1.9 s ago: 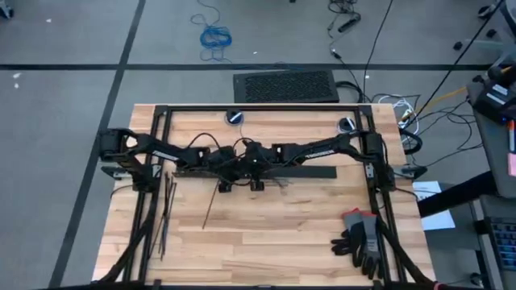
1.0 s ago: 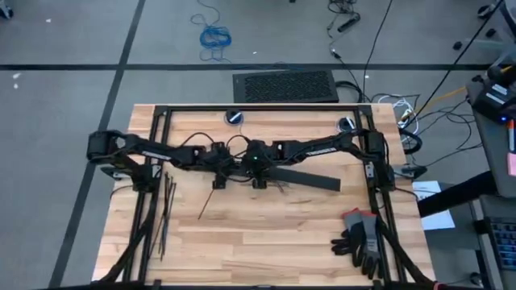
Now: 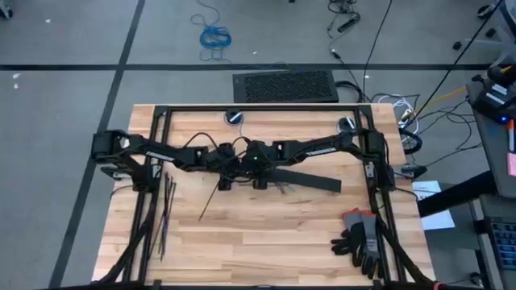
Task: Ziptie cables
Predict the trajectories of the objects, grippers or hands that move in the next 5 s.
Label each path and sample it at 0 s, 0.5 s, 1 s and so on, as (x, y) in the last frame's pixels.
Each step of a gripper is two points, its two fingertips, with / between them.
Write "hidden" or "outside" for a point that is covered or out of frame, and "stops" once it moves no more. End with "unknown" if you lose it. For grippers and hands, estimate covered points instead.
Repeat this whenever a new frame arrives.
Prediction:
black zip tie: (216, 188) (216, 188) (216, 188) (215, 187) (214, 187) (213, 180) (215, 184) (214, 185) (216, 188) (219, 193) (224, 199)

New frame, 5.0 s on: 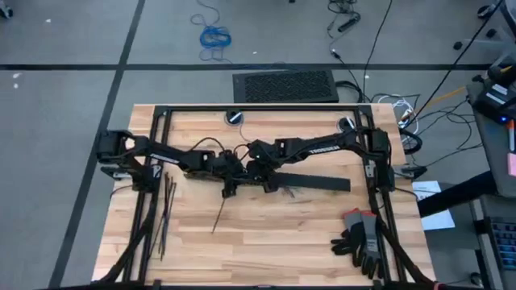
right gripper: (254, 173)/(256, 180) (255, 174)/(257, 181) (255, 175)/(257, 182) (253, 175)/(255, 182) (252, 174)/(254, 182) (252, 174)/(253, 181) (252, 175)/(254, 182) (252, 175)/(254, 183) (251, 174)/(252, 184) (252, 173)/(252, 185) (265, 172)/(266, 185)

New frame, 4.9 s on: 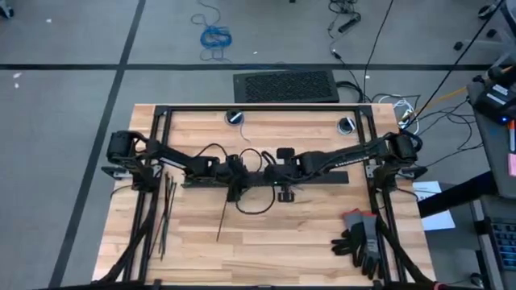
left gripper: (245, 176)/(244, 184) (246, 176)/(245, 184) (246, 176)/(246, 184) (247, 176)/(246, 184) (243, 174)/(242, 185) (233, 172)/(232, 186) (228, 172)/(226, 187) (227, 175)/(225, 189) (228, 177)/(226, 191) stops
right gripper: (262, 172)/(263, 185) (277, 170)/(278, 184) (267, 172)/(269, 184) (258, 175)/(260, 183) stops

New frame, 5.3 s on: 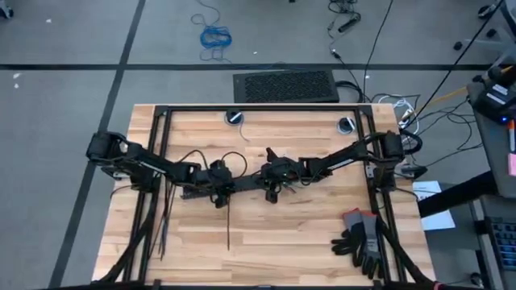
long black slotted cable duct: (256, 181) (252, 182) (251, 183) (254, 185) (265, 187) (269, 188) (270, 188) (270, 186) (270, 184) stops
black zip tie: (228, 214) (229, 214) (229, 214) (231, 214) (239, 214) (242, 214) (243, 214) (243, 214) (245, 213) stops
thin cable bundle: (251, 185) (251, 185) (251, 186) (254, 187) (264, 189) (268, 190) (268, 190) (268, 189) (269, 187) stops
left gripper: (231, 181)/(231, 189) (231, 181)/(231, 189) (232, 181)/(231, 189) (235, 182)/(234, 190) (245, 183)/(244, 191) (247, 182)/(246, 191) (239, 182)/(238, 191) stops
right gripper: (256, 176)/(259, 184) (244, 178)/(247, 186) (238, 180)/(241, 188) (242, 183)/(243, 190) (245, 184)/(245, 192) (248, 184)/(247, 192) (250, 183)/(249, 192) (248, 179)/(249, 190) (245, 179)/(246, 190) stops

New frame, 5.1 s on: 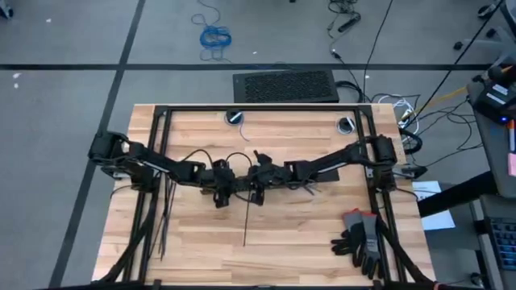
black zip tie: (248, 211) (248, 211) (249, 212) (248, 214) (248, 215) (248, 215) (251, 214) (252, 216) (253, 217) (261, 210) (261, 211)
left gripper: (237, 182)/(236, 191) (237, 182)/(236, 191) (237, 182)/(236, 191) (237, 182)/(236, 191) (234, 182)/(233, 192) (227, 182)/(226, 193) (227, 183)/(226, 194) (228, 184)/(227, 194) (229, 185)/(228, 195) stops
right gripper: (244, 179)/(245, 188) (239, 180)/(240, 188) (236, 182)/(237, 189) (237, 184)/(238, 191) (237, 184)/(238, 191) (237, 184)/(238, 191) (235, 184)/(236, 192) (236, 184)/(238, 192) (239, 183)/(239, 192) stops

